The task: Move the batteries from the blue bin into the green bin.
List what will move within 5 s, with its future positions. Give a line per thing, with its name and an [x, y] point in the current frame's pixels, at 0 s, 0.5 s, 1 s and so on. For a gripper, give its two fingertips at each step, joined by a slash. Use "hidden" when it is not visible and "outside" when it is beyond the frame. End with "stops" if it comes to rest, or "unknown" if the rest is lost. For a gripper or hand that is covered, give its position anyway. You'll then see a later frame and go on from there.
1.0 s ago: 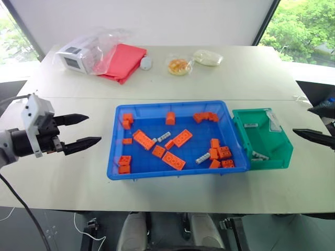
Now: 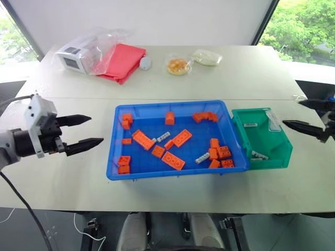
gray studded battery-like brick: [150, 143] [150, 143] [150, 143] hidden [150, 143] [150, 143] [150, 143] [150, 143] [150, 143] [150, 143] [247, 109]
long orange brick: [143, 140] [143, 140] [143, 140] [143, 139] [141, 137] [141, 129] stops
left gripper: [92, 118]/[104, 139] [102, 130]/[108, 155] [105, 124]/[110, 150] [112, 126]/[119, 150] [112, 122]/[120, 147] [116, 117]/[124, 141] [124, 122]/[130, 149] [124, 123]/[130, 150] [124, 120]/[131, 148] [124, 117]/[131, 143] [130, 117]/[136, 143]
right gripper: [298, 102]/[282, 121] [185, 98]/[175, 118] [152, 113]/[141, 131] [141, 134]/[134, 151] [138, 133]/[135, 144] [134, 123]/[131, 134] [156, 131]/[148, 144] [156, 136]/[149, 147] [149, 139]/[143, 153] [147, 141]/[145, 145] [229, 104]/[227, 107]

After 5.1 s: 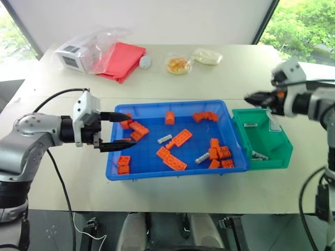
gray studded battery-like brick: [266, 102] [260, 133] hidden hidden hidden hidden [253, 140] [253, 140] [253, 140] hidden [253, 140]
gray studded battery-like brick: [165, 139] [165, 141] [166, 141] [166, 141] [165, 140] [198, 128] [256, 125] [265, 149] [265, 149] hidden [265, 149]
gray studded battery-like brick: [203, 158] [203, 158] [203, 158] [203, 158] [203, 158] [203, 158] [203, 158] [203, 158] [203, 158] [203, 151] [215, 125]
long orange brick: [182, 138] [182, 138] [182, 138] [182, 138] [182, 138] hidden [191, 132] stops
small orange brick: [170, 144] [170, 144] [170, 144] [170, 144] [170, 144] hidden [178, 140] stops
left gripper: [131, 118]/[137, 143] [133, 114]/[139, 139] [133, 114]/[139, 139] [133, 114]/[140, 139] [133, 112]/[141, 138] [139, 118]/[145, 144] [148, 129]/[151, 155] [150, 128]/[153, 154] [151, 127]/[154, 154] [150, 127]/[154, 153] [148, 124]/[152, 150]
right gripper: [246, 97]/[244, 99] [231, 122]/[227, 128] [175, 116]/[169, 132] [170, 128]/[165, 140] [167, 135]/[163, 143] [197, 126]/[195, 131] [251, 111]/[245, 119] [244, 115]/[234, 132] [200, 139]/[201, 159] [200, 140]/[203, 154] [213, 118]/[210, 125]

